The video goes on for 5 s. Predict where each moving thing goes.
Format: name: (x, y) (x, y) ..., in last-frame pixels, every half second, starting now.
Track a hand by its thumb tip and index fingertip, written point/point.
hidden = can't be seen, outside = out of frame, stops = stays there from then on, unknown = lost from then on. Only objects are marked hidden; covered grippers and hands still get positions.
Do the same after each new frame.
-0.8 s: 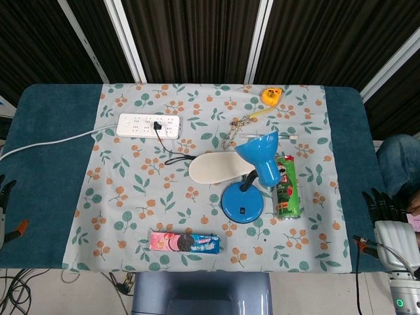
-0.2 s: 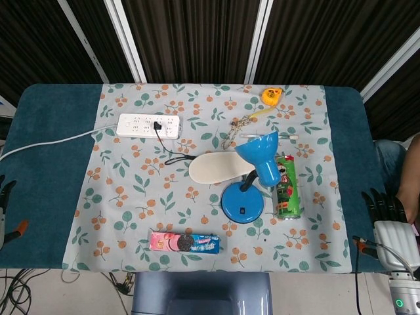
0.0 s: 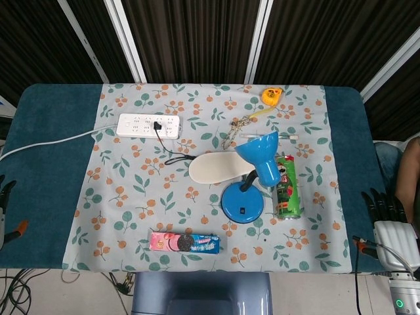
right robot hand: (354, 240)/(362, 192) (348, 243)/(352, 196) (311, 246)/(303, 205) (280, 240)/(266, 209) (263, 235)/(247, 210) (256, 234)/(241, 210) (256, 234)/(241, 210) (257, 233)/(241, 209) (256, 234)/(241, 210) (255, 235)/(241, 210) (277, 232)/(267, 199)

